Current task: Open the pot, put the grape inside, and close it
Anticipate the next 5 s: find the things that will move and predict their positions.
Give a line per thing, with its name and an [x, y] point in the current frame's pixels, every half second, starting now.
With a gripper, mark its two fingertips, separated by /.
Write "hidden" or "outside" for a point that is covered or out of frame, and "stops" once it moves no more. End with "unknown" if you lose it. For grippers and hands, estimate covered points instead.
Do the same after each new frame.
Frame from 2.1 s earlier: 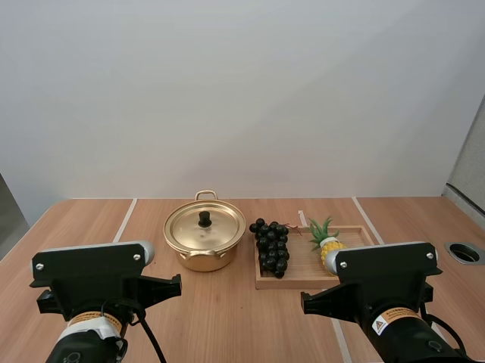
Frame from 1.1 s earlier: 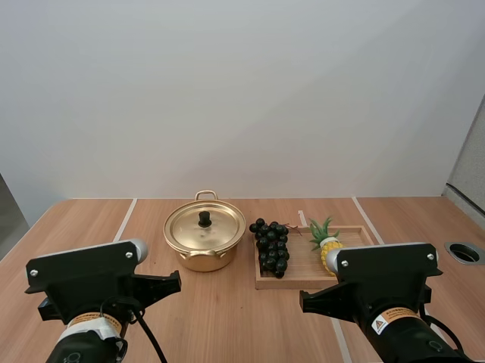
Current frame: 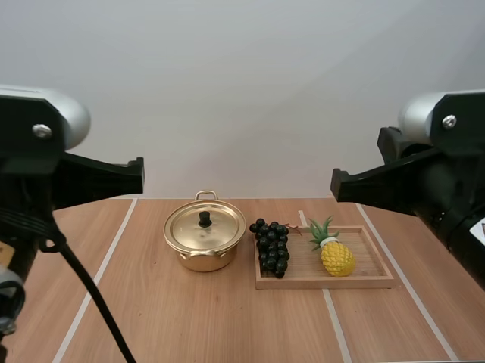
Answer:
robot's left gripper: [49, 111]/[49, 111] [31, 85]/[31, 85] outside outside outside [166, 84]/[208, 96] [182, 142]/[216, 152] [193, 182]/[222, 191] [195, 200]/[221, 212] [194, 204]/[219, 216] [196, 204]/[219, 219]
robot's right gripper: [384, 136]/[384, 136] [426, 69]/[426, 69] outside outside outside outside [347, 15]/[408, 7] [345, 11]/[405, 4] stops

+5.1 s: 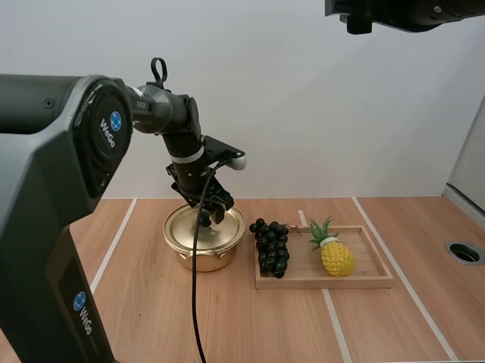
gold pot lid with black knob: [205, 225] [205, 225] [204, 225] [199, 206] [192, 166] hidden hidden hidden hidden hidden hidden
robot's left gripper: [198, 205]/[221, 221] [196, 209]/[219, 224] [197, 212]/[220, 227] [202, 212]/[211, 218] [190, 122]/[201, 130] outside outside stops
robot's right gripper: [343, 11]/[403, 5] [343, 11]/[403, 5] [343, 11]/[403, 5] [343, 11]/[403, 5] [340, 20]/[397, 15] [327, 36]/[379, 35] [292, 79]/[333, 88] [270, 119]/[306, 126] [254, 146]/[289, 145] [236, 183]/[268, 179] [245, 194]/[277, 187]

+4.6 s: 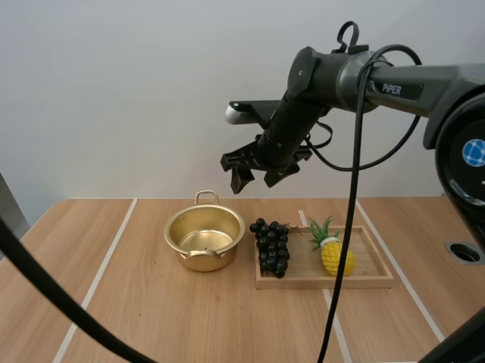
bunch of dark grapes: [271, 246] [271, 246] [271, 246] [271, 246] [271, 246] [271, 246] [272, 246] [274, 247] [277, 249] [279, 248] [282, 223]
robot's right gripper: [235, 188]/[267, 183] [245, 195]/[277, 188] [253, 223]/[284, 214] [258, 223]/[291, 220] [257, 226]/[289, 225] [258, 234]/[290, 233] [258, 238]/[290, 237] [259, 243]/[290, 242] [261, 247]/[292, 245] [268, 247]/[286, 245] [269, 216]/[287, 214]

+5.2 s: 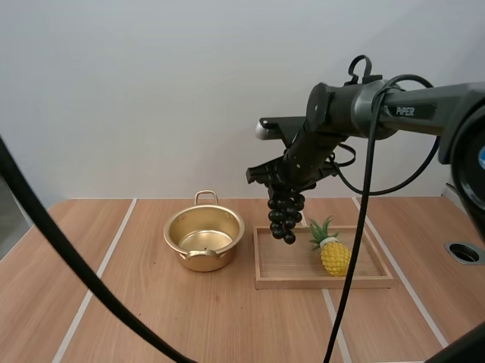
bunch of dark grapes: [284, 206] [287, 106] [269, 74] [245, 110] [220, 159] [196, 207] [201, 222] [205, 234] stops
robot's right gripper: [270, 195]/[288, 194] [272, 87]/[293, 86] [260, 43]/[282, 45] [197, 92]/[217, 91] [186, 145]/[203, 142] [179, 201]/[194, 195] [185, 214]/[199, 207] [193, 239]/[206, 231] [195, 248]/[209, 240] [189, 253]/[215, 237] [180, 207]/[208, 192]

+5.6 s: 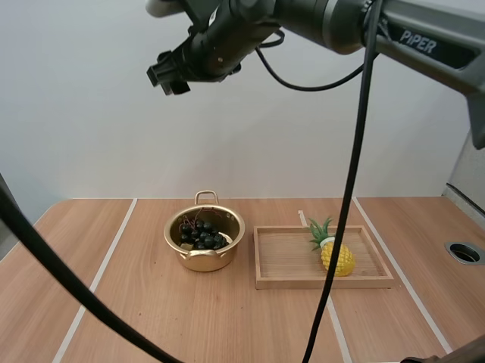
gold pot lid with black knob: hidden hidden hidden hidden hidden [179, 54] [190, 131] [199, 171] [203, 199] [201, 211] [201, 217]
robot's left gripper: outside outside outside outside outside [177, 41]/[191, 50] [190, 128]/[201, 137] [205, 166]/[213, 174] [208, 192]/[215, 199] [200, 203]/[207, 209] [202, 206]/[209, 212]
robot's right gripper: [165, 84]/[204, 72] outside outside outside outside outside outside outside outside stops

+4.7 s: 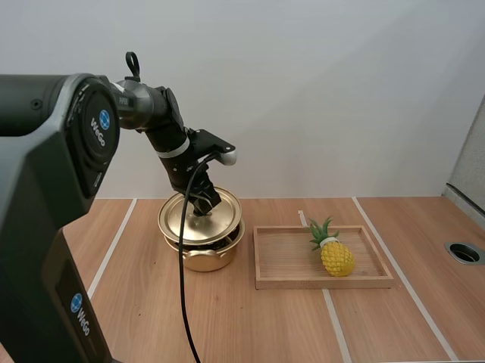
gold pot lid with black knob: [200, 216] [202, 217] [203, 219] [202, 224] stops
robot's left gripper: [202, 205]/[209, 211] [203, 210]/[210, 216] [207, 209]/[213, 215] [205, 213]/[212, 219] [205, 215]/[212, 221] [208, 217]/[214, 223] [196, 203]/[215, 220] [164, 65]/[195, 91] outside outside outside

